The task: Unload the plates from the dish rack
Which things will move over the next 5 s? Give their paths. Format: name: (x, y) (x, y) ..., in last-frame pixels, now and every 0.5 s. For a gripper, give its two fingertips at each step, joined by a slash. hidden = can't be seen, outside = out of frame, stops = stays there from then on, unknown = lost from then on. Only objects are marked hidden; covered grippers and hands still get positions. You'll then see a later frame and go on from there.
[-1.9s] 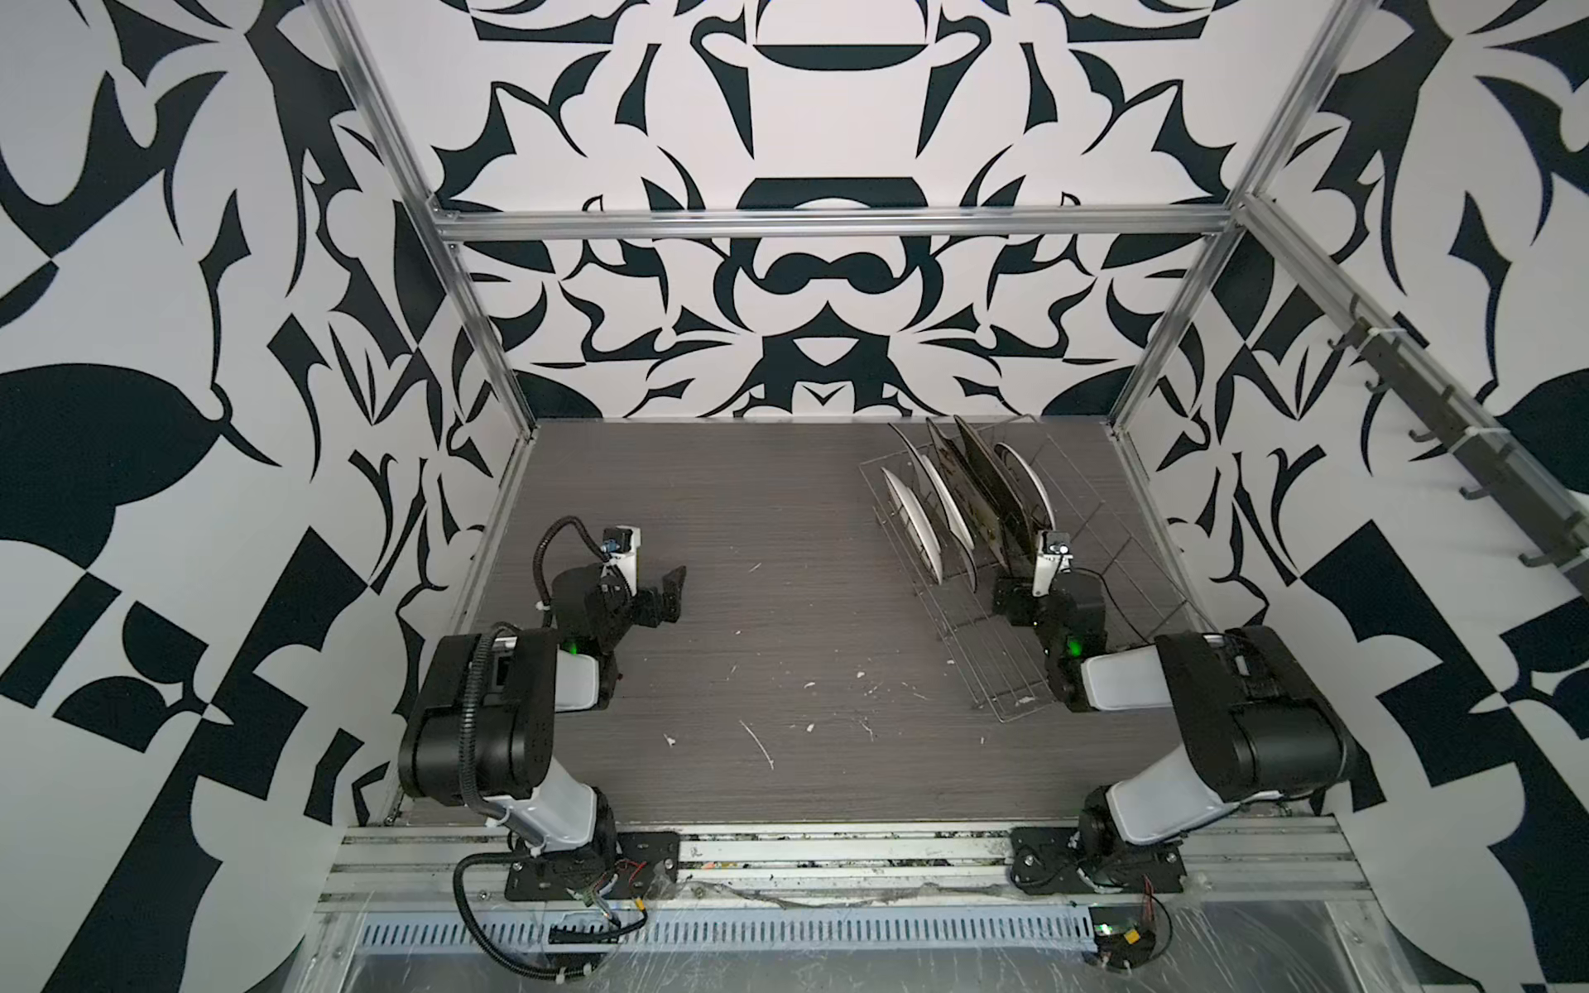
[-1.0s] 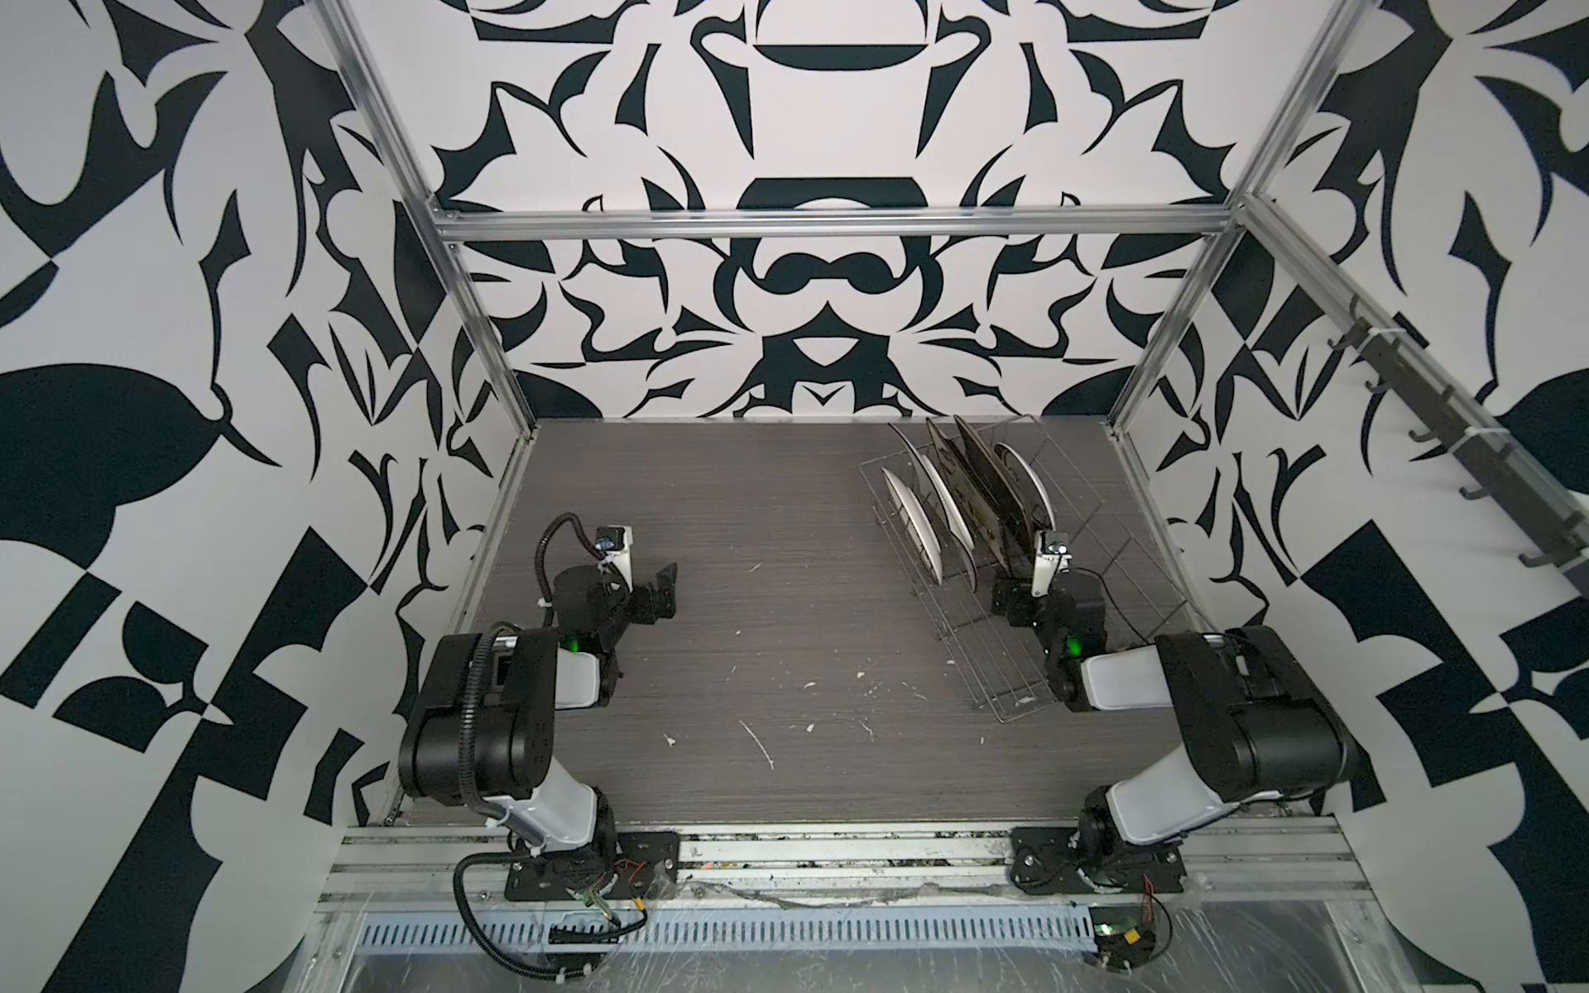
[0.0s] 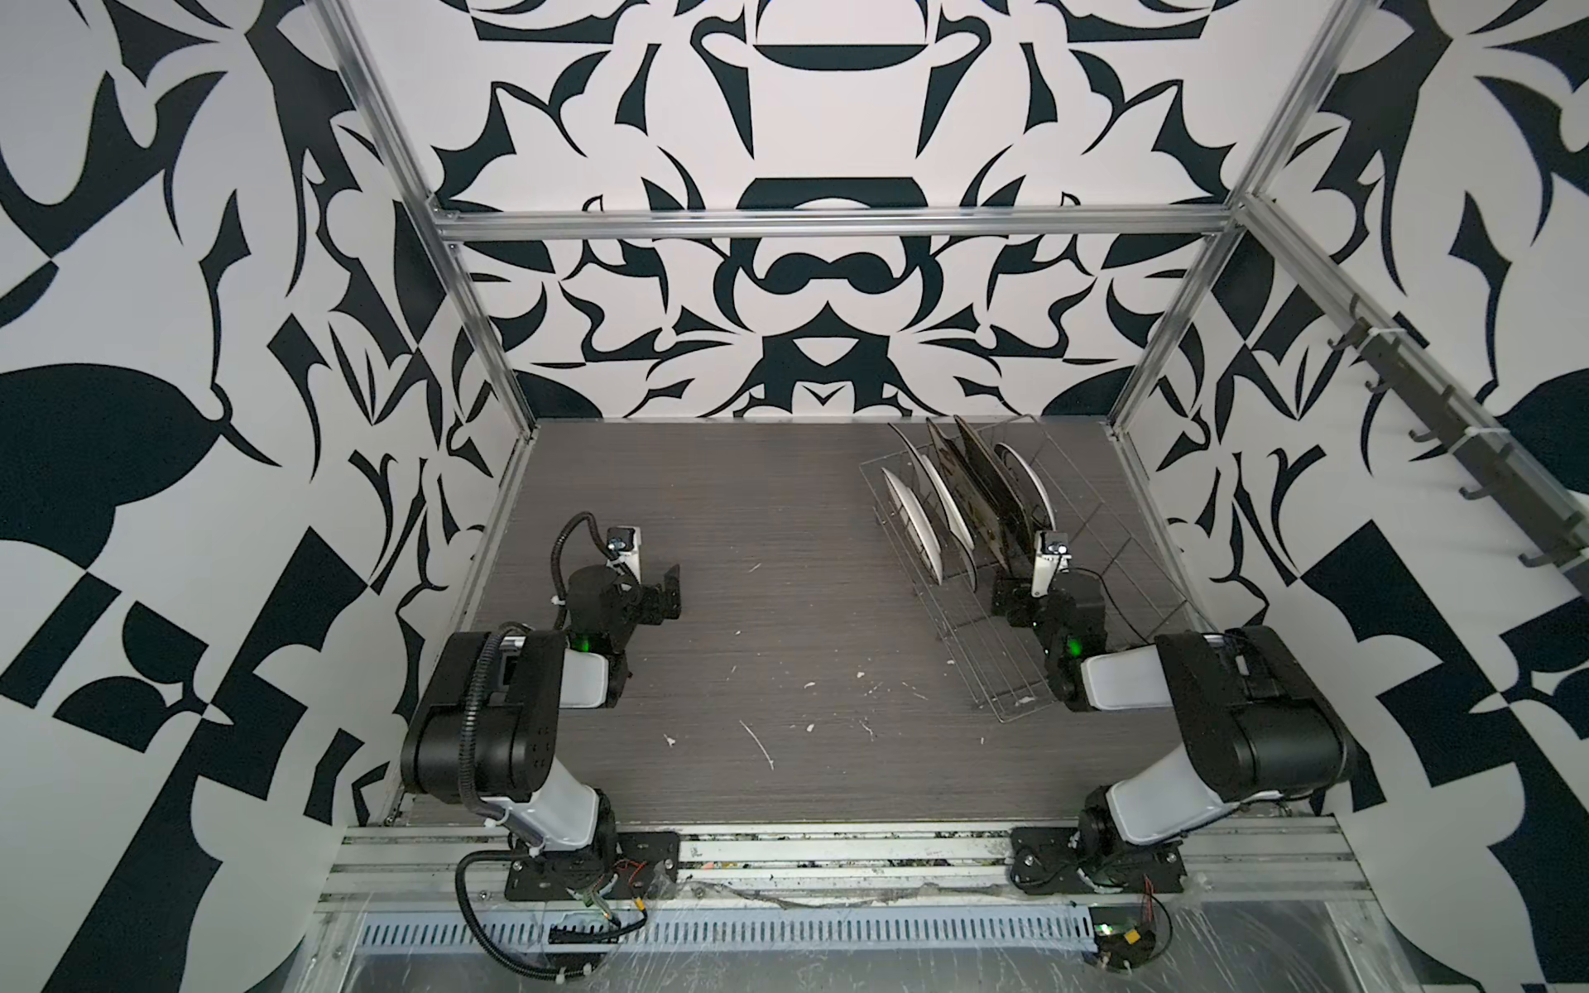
robot's left gripper: (617, 564)/(677, 568) (609, 539)/(672, 542) (611, 542)/(678, 541) (612, 559)/(679, 549) (654, 562)/(720, 557) (671, 577)/(737, 574) stops
robot's right gripper: (999, 573)/(1061, 573) (997, 568)/(1058, 567) (1002, 559)/(1066, 555) (1018, 553)/(1086, 553) (994, 531)/(1066, 527) (955, 520)/(1035, 506) (924, 493)/(1001, 476) (901, 492)/(963, 469) (907, 482)/(943, 463) (925, 476)/(951, 462) (931, 477)/(947, 469)

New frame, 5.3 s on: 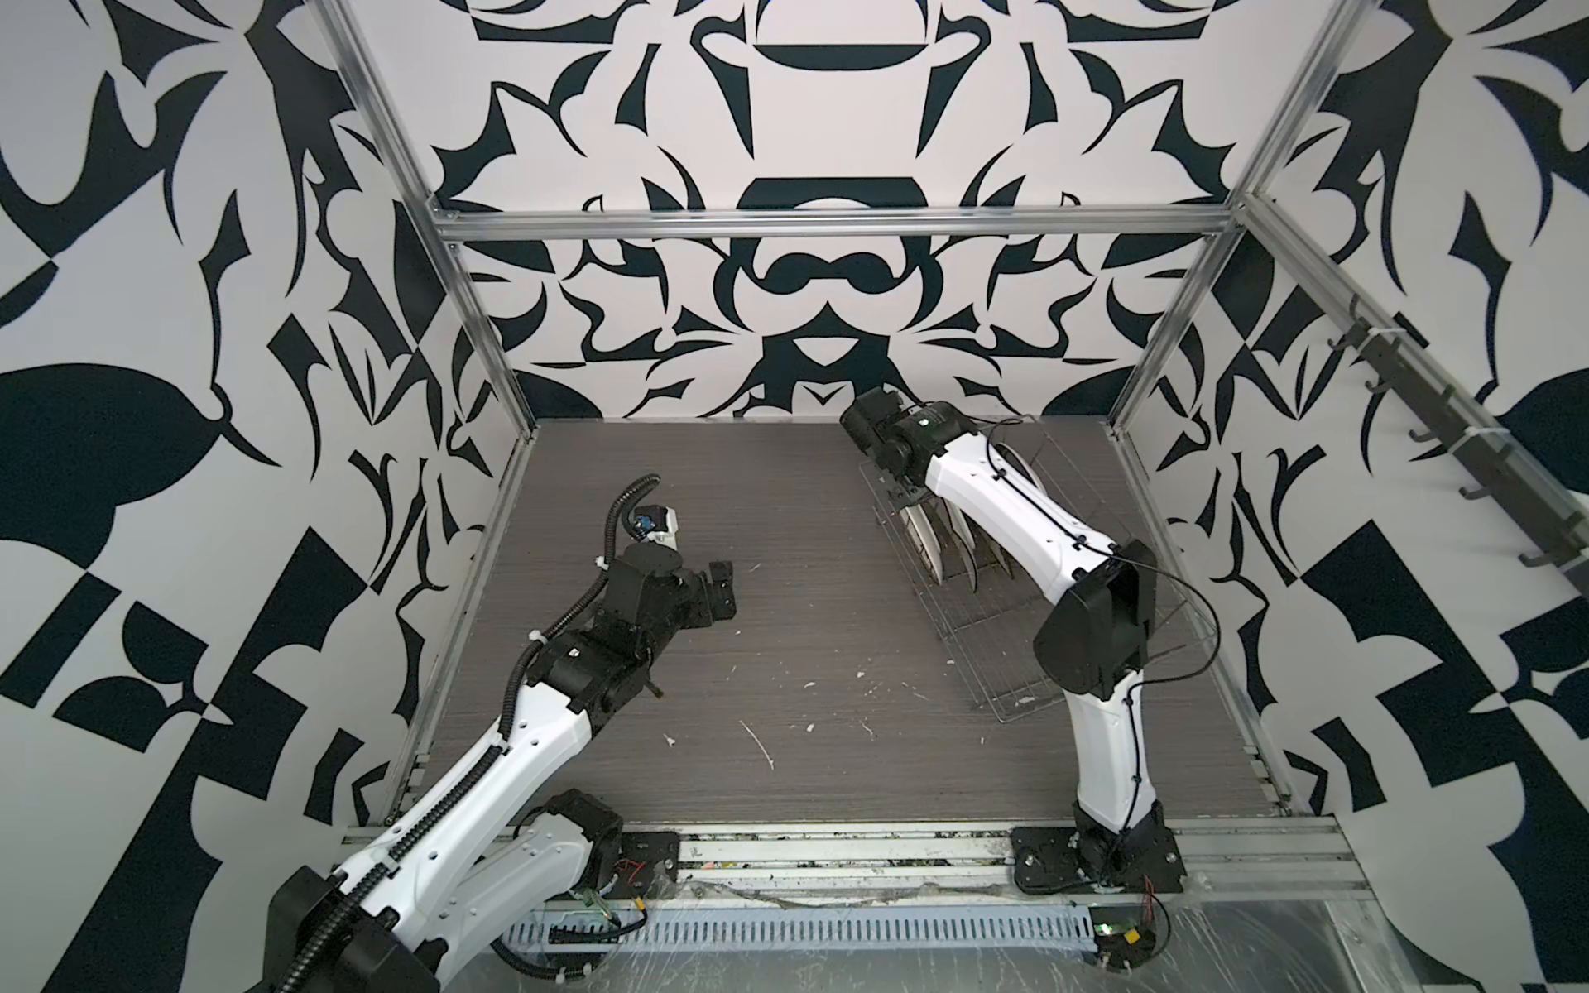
white square plate: (936, 499) (936, 499) (936, 499) (936, 499) (933, 487) (931, 475) (929, 457) (929, 438) (934, 420) (928, 413) (906, 420)
robot's right gripper: (933, 477)/(944, 471) (934, 477)/(942, 472) (935, 476)/(943, 472) (937, 474)/(944, 470) (939, 458)/(947, 454) (925, 451)/(932, 446) (923, 440)/(929, 435) (921, 423)/(928, 418) (951, 404)/(961, 400) (957, 408)/(968, 406) (938, 414)/(948, 413)

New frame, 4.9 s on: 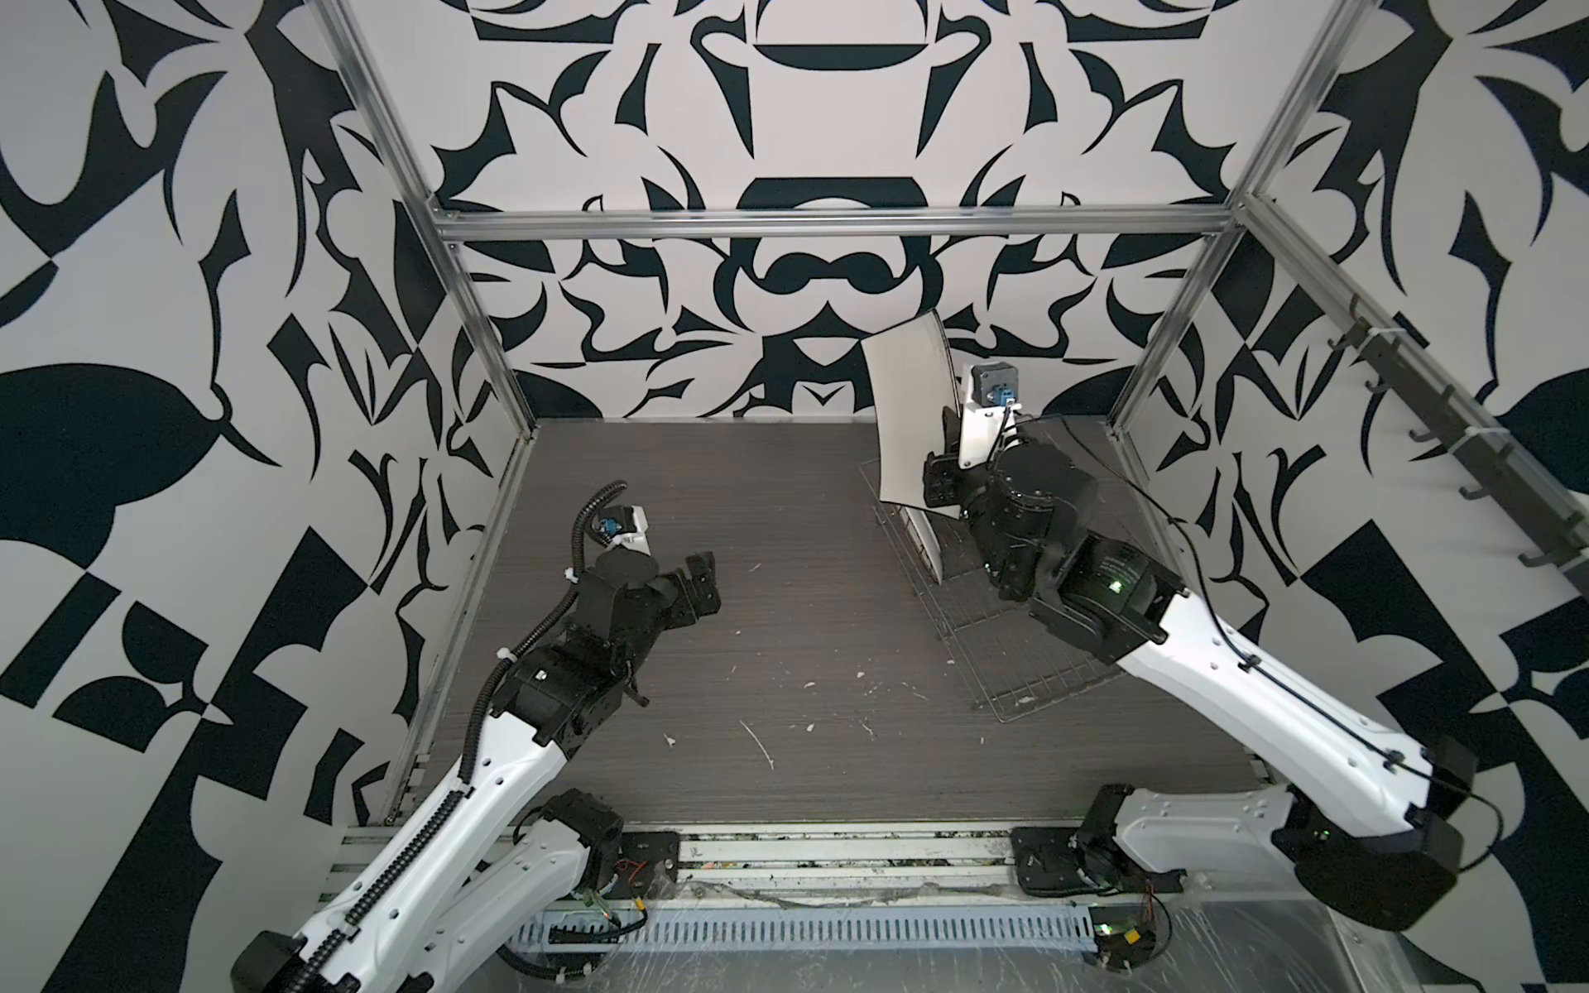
white square plate: (914, 415) (884, 434) (854, 439) (824, 445) (806, 448) (800, 449) (792, 447) (771, 454) (758, 445) (746, 442) (742, 441)
robot's left gripper: (644, 572)/(712, 558) (656, 566)/(721, 550) (660, 561)/(720, 540) (670, 566)/(717, 534) (686, 570)/(713, 532) (702, 548)/(717, 509) (713, 545)/(725, 503) (728, 519)/(733, 486) (731, 505)/(732, 483) (727, 498)/(727, 479) (717, 489)/(717, 478)
robot's right gripper: (946, 409)/(957, 407) (922, 429)/(931, 430) (869, 459)/(876, 460) (851, 453)/(857, 455) (857, 458)/(861, 461) (851, 469)/(853, 472) (843, 467)/(846, 470) (822, 472)/(824, 476) (811, 463)/(814, 467) (797, 462)/(799, 466) (794, 460)/(796, 464)

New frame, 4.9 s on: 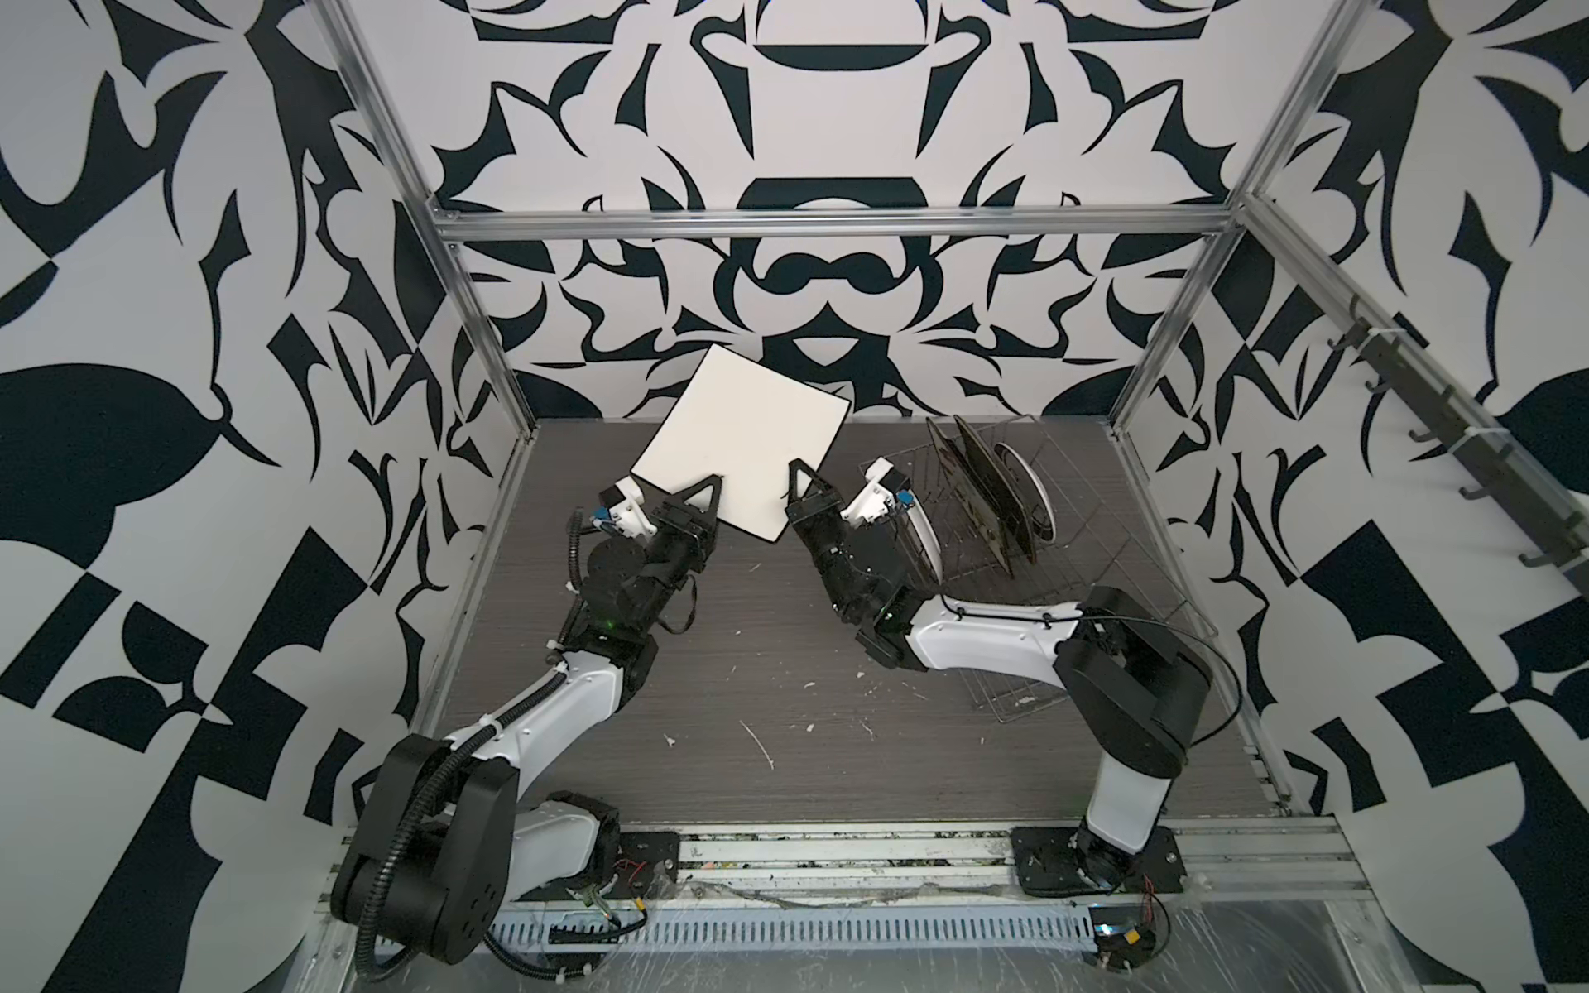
white square plate: (742, 442) (740, 440) (735, 444) (740, 447) (723, 460) (696, 486) (659, 494) (617, 503) (599, 521) (594, 528) (592, 536)
robot's left gripper: (718, 490)/(718, 478) (715, 485)/(715, 479) (712, 490)/(711, 485) (713, 491)/(712, 486) (699, 502)/(699, 496) (677, 534)/(678, 529) (641, 536)/(641, 530) (611, 549)/(611, 542) (592, 564)/(592, 558) (589, 568)/(589, 561) (585, 577)/(584, 570)
robot's right gripper: (794, 460)/(796, 464) (793, 458)/(795, 462) (785, 453)/(791, 467) (788, 445)/(795, 474) (819, 469)/(823, 504) (826, 514)/(859, 539) (840, 540)/(885, 555) (822, 532)/(878, 534) (795, 548)/(855, 541) (772, 571)/(829, 559) (752, 570)/(807, 557)

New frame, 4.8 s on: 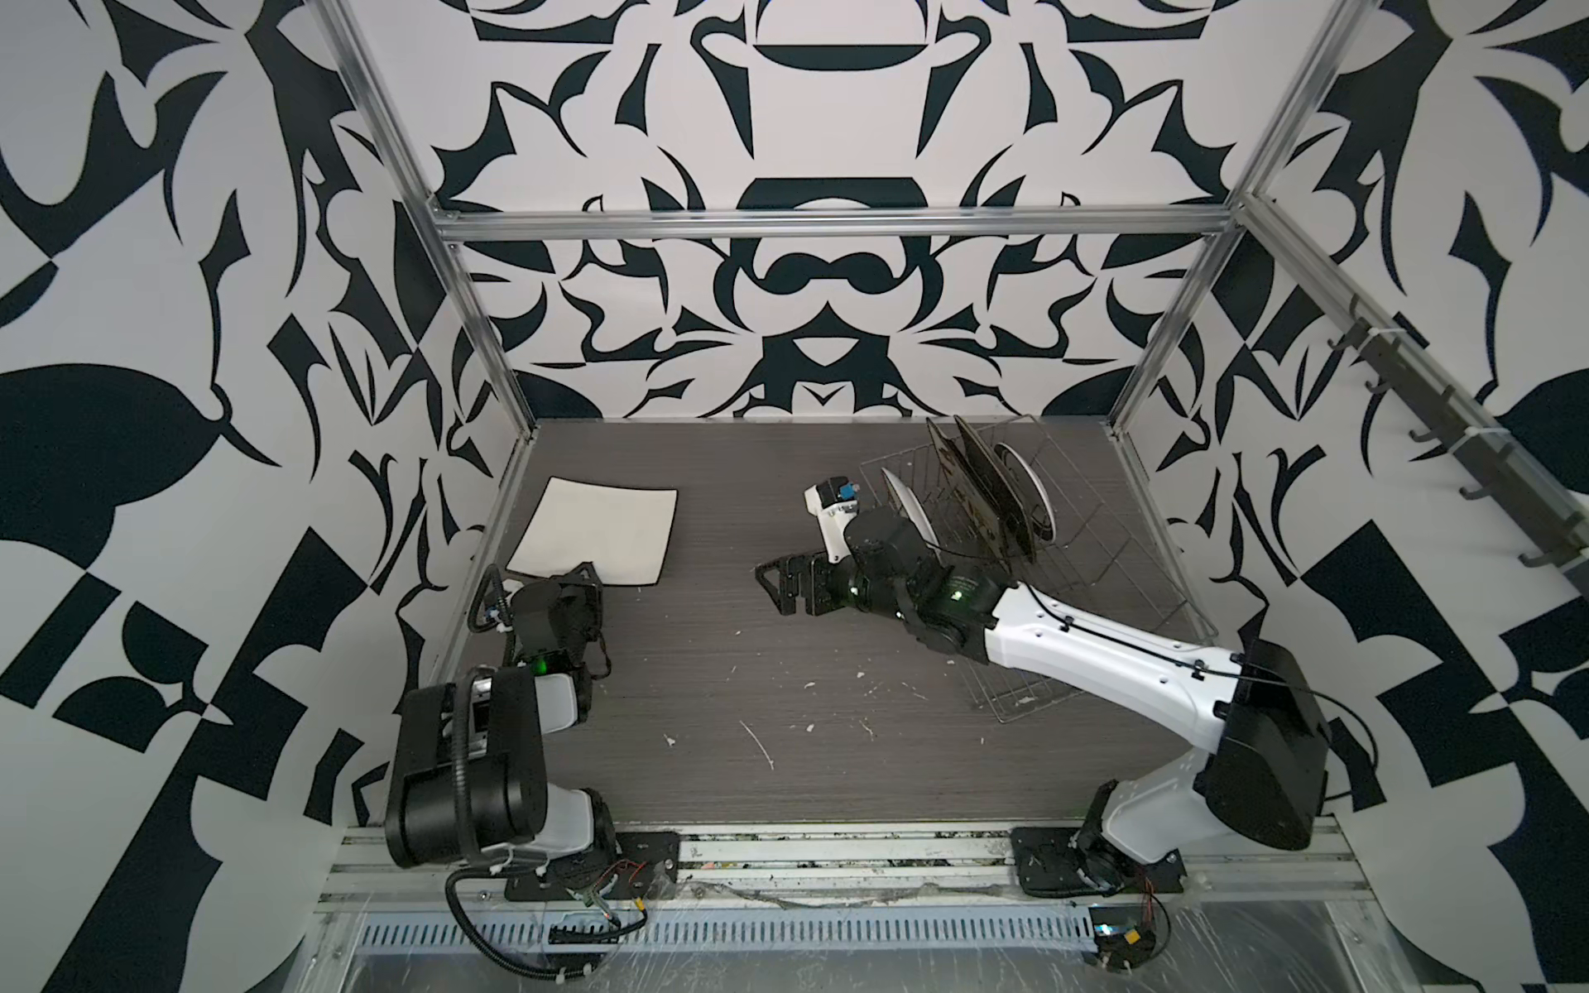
robot's left gripper: (587, 570)/(587, 563) (584, 579)/(583, 572) (581, 583)/(580, 576) (580, 580)/(579, 572) (581, 583)/(578, 564) (586, 595)/(583, 565) (580, 610)/(579, 558) (570, 604)/(578, 549) (604, 601)/(627, 554) (639, 610)/(665, 569) (640, 621)/(667, 579)
robot's right gripper: (758, 572)/(813, 558) (749, 576)/(805, 563) (746, 574)/(802, 561) (748, 580)/(805, 562) (758, 590)/(815, 567) (758, 589)/(816, 565) (764, 587)/(822, 563) (774, 581)/(834, 555) (829, 535)/(895, 506) (905, 505)/(981, 477) (943, 492)/(1002, 466)

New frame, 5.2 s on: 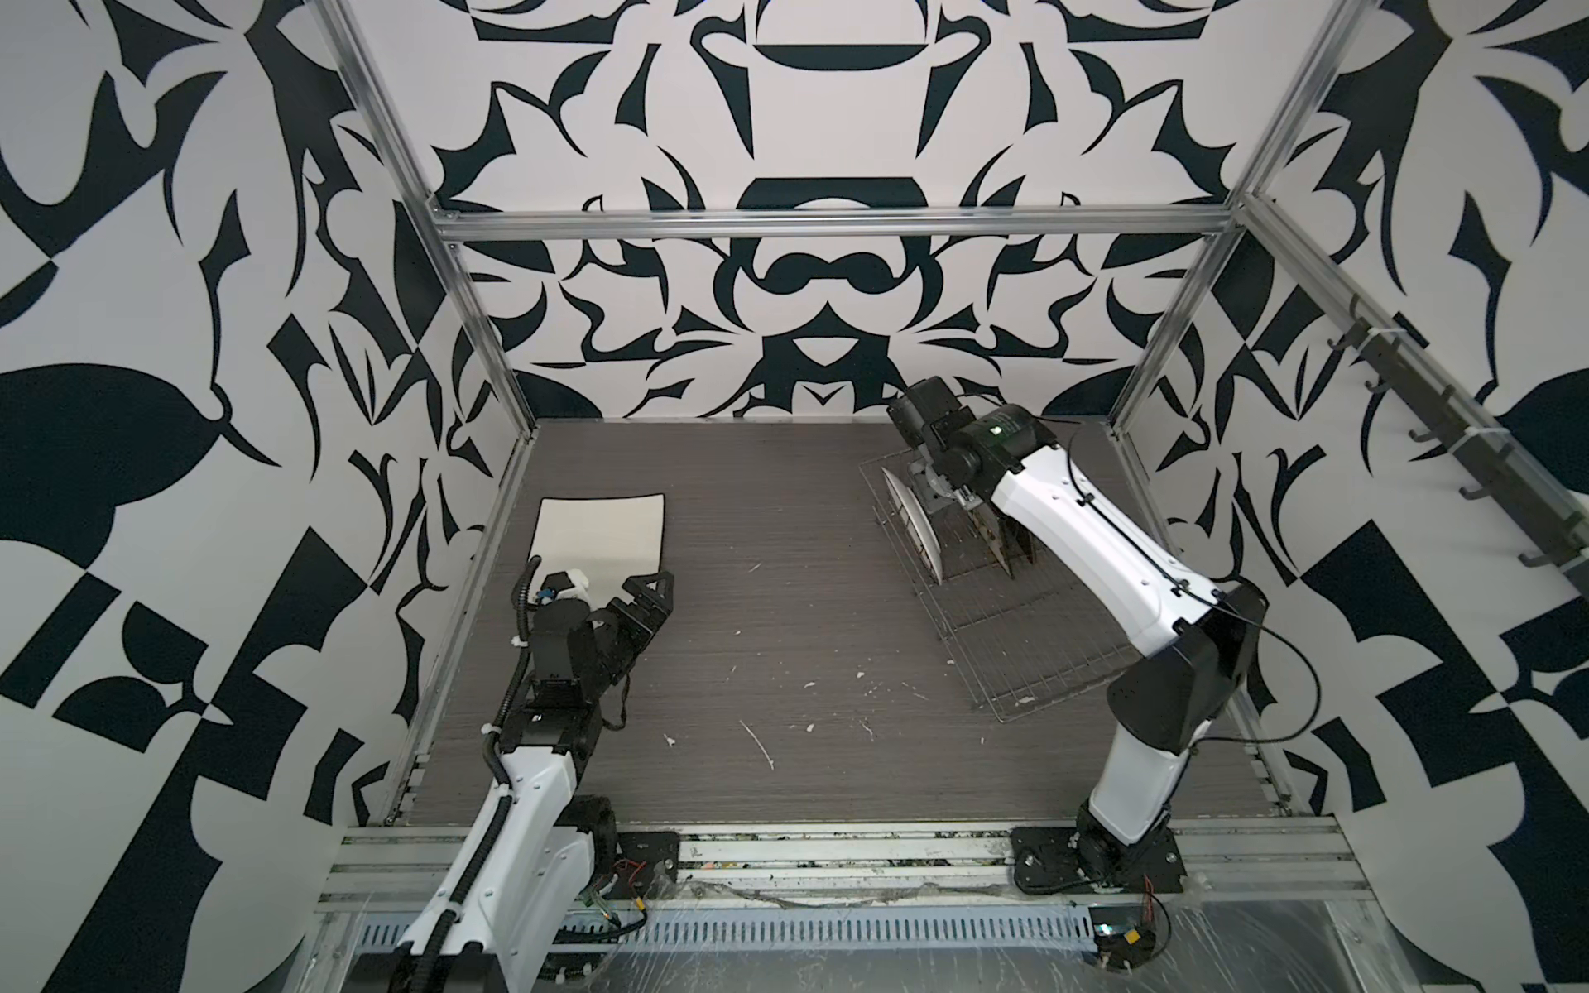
robot's left gripper: (643, 619)/(671, 577) (642, 602)/(674, 562) (639, 584)/(673, 545) (640, 584)/(671, 544) (639, 585)/(671, 545) (645, 584)/(676, 546) (645, 585)/(677, 547) (651, 586)/(682, 549) (666, 591)/(700, 555) (673, 593)/(707, 557) (678, 594)/(713, 559)
robot's right gripper: (938, 482)/(986, 458) (934, 495)/(973, 469) (956, 496)/(986, 476) (959, 489)/(982, 473) (964, 487)/(982, 474) (967, 488)/(981, 477) (972, 485)/(979, 480) (972, 486)/(979, 481) (972, 485)/(979, 480) (973, 483)/(980, 478) (981, 474)/(989, 469)

